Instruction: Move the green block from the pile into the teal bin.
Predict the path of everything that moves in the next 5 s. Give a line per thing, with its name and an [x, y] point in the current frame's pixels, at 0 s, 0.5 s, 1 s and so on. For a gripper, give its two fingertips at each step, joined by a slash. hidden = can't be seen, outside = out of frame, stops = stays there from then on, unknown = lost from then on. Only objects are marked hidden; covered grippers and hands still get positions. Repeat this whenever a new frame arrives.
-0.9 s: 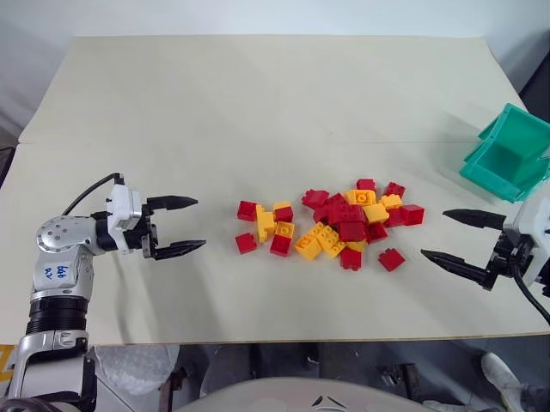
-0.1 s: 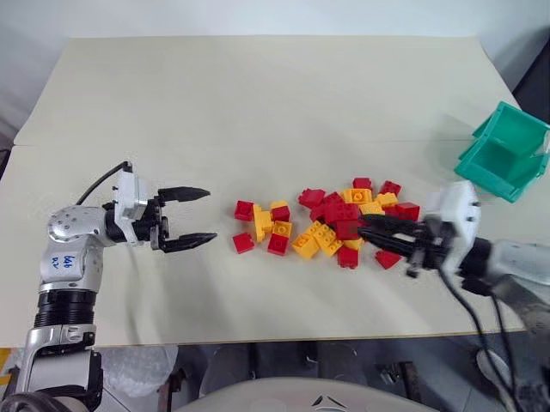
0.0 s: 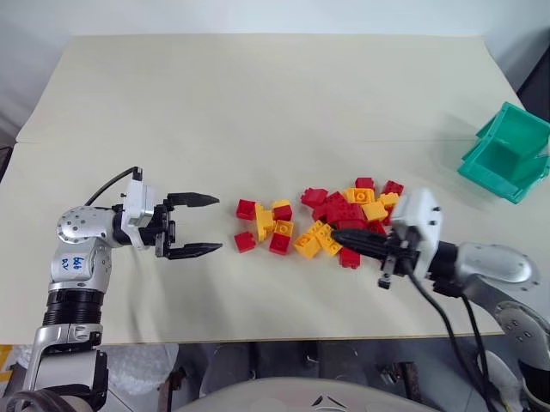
green block: hidden hidden [338, 218] [339, 218] [339, 218] [339, 218] [336, 217] [330, 217] [329, 214] [336, 212] [380, 187]
long yellow block: [359, 197] [363, 193] [366, 189] hidden hidden hidden hidden hidden hidden hidden [364, 186]
red block: [336, 203] [339, 198] [342, 193] [344, 192] [345, 192] [346, 192] [340, 192] hidden hidden [338, 190] [342, 190]
red block: [351, 228] [353, 222] [356, 215] [358, 214] [358, 214] [358, 214] [362, 216] hidden hidden [358, 215] [362, 217]
red block: [349, 212] [363, 194] [378, 175] hidden hidden hidden [379, 170] [373, 170] [370, 169] [376, 168] [381, 169]
small yellow block: [355, 241] [354, 238] [353, 236] [354, 236] [355, 236] [356, 237] [351, 237] [349, 233] [345, 233] [349, 234] [354, 234]
left gripper: [220, 200]/[223, 245] [225, 200]/[226, 245] [229, 199]/[230, 246] [234, 196]/[235, 243] [236, 194]/[237, 241] [239, 192]/[240, 239] [237, 201]/[240, 248] [239, 202]/[242, 250] [241, 199]/[244, 247] [243, 194]/[246, 242] [264, 178]/[270, 225]
right gripper: [332, 232]/[331, 235] [345, 217]/[345, 220] [358, 203]/[359, 206] [353, 198]/[351, 208] [352, 196]/[343, 219] [351, 194]/[336, 229] [344, 201]/[330, 230] [332, 205]/[322, 235] [328, 203]/[318, 231] [336, 202]/[322, 226] [379, 175]/[367, 195]

